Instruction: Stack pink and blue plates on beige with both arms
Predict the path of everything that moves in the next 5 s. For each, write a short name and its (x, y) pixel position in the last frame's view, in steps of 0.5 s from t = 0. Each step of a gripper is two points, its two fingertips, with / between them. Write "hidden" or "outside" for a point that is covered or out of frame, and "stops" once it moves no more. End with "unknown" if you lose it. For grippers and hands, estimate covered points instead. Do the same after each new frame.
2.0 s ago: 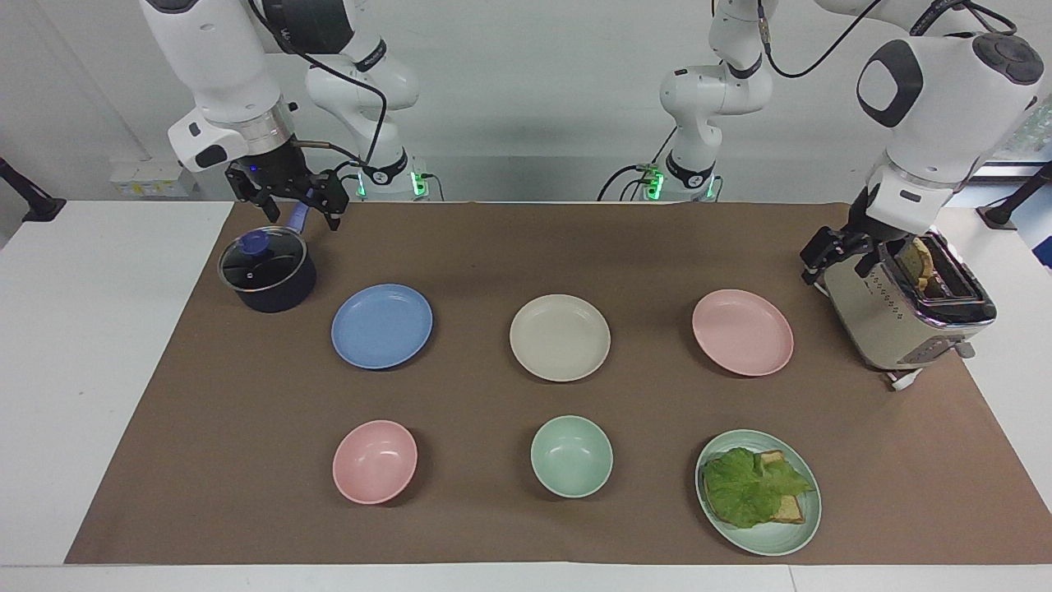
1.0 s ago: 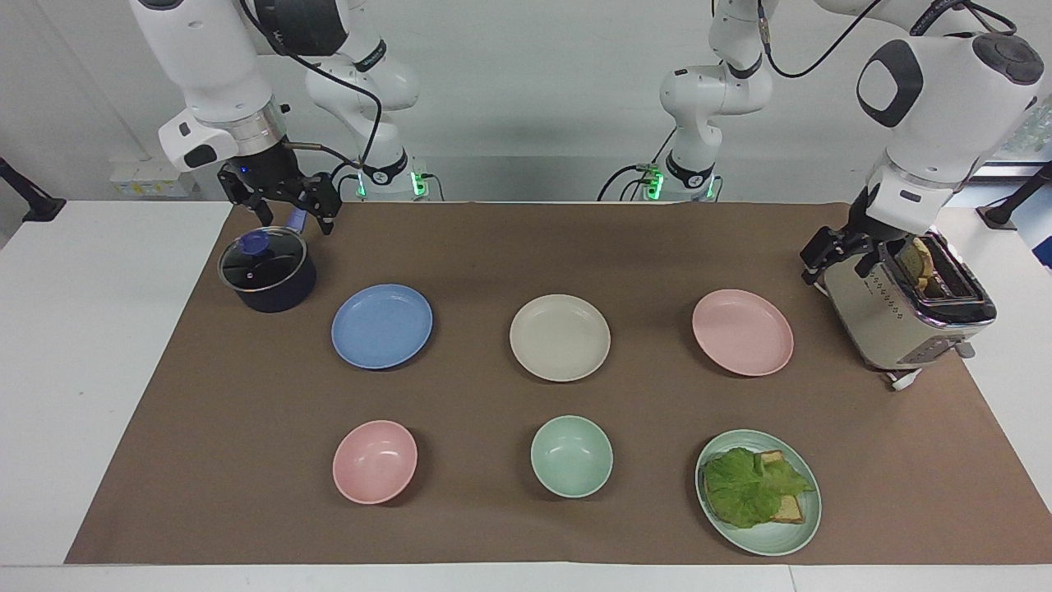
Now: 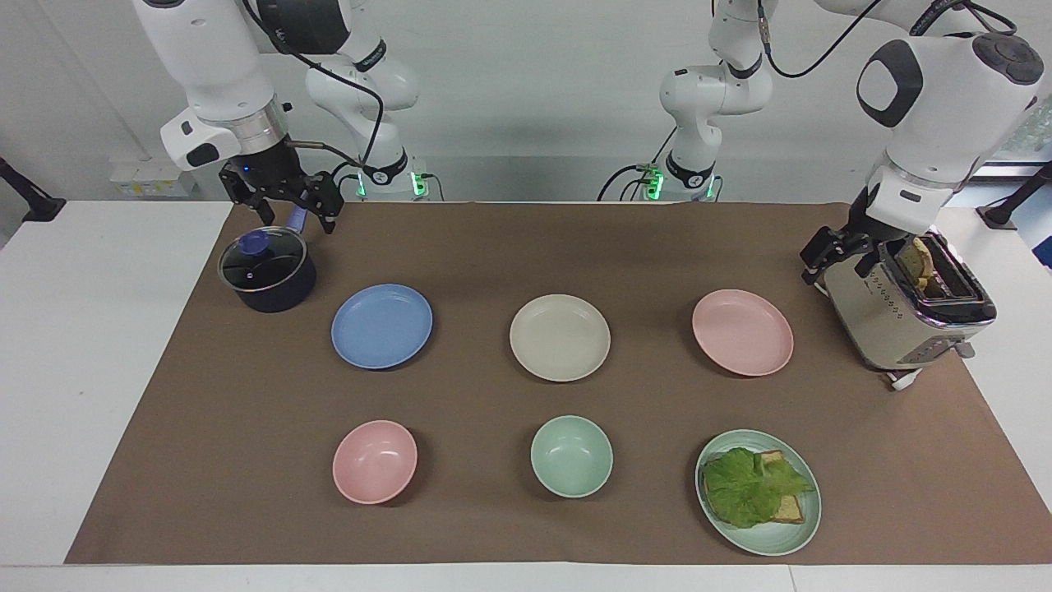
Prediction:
pink plate: (743, 332) (743, 332) (743, 332) (743, 332) (741, 332) (724, 325) (699, 314) (612, 323) (561, 331) stops
robot's left gripper: (811, 280)/(860, 272) (799, 286)/(843, 277) (772, 327)/(810, 316) (763, 327)/(799, 316) (767, 321)/(784, 316) (776, 311)/(778, 310) (765, 289)/(767, 289) (648, 301)/(650, 301) (598, 313)/(609, 310) (661, 334)/(698, 321) (763, 307)/(809, 300)
robot's right gripper: (272, 221)/(328, 229) (272, 222)/(328, 230) (273, 222)/(329, 230) (274, 222)/(330, 229) (275, 222)/(332, 229) (275, 222)/(332, 229) (276, 222)/(332, 229) (276, 222)/(332, 229) (278, 224)/(331, 230) (276, 241)/(332, 246) (293, 298)/(340, 298)

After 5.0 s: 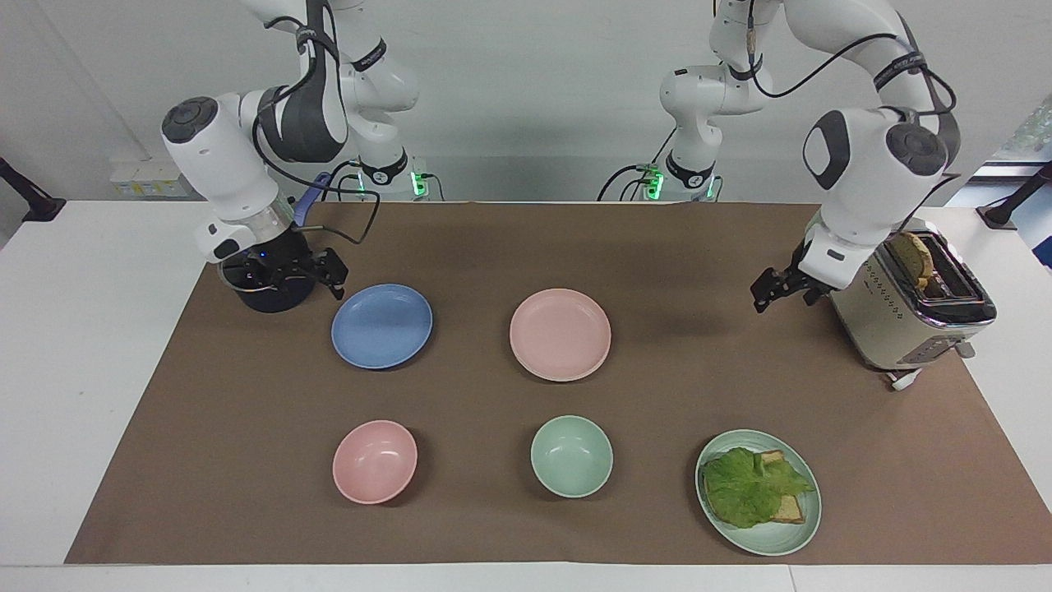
blue plate: (381, 326) (381, 326) (383, 327) (396, 325) (445, 320) (533, 324) (558, 328) stops
robot's left gripper: (762, 308)/(808, 301) (790, 267)/(844, 263) stops
robot's right gripper: (292, 297)/(339, 297) (320, 328)/(354, 328) (330, 328)/(349, 329) (341, 324)/(343, 324) (402, 311)/(404, 311) (491, 311)/(492, 311) (511, 318)/(513, 318) (504, 318)/(521, 320) (477, 309)/(516, 314) (354, 279)/(401, 289) (260, 224)/(314, 233)

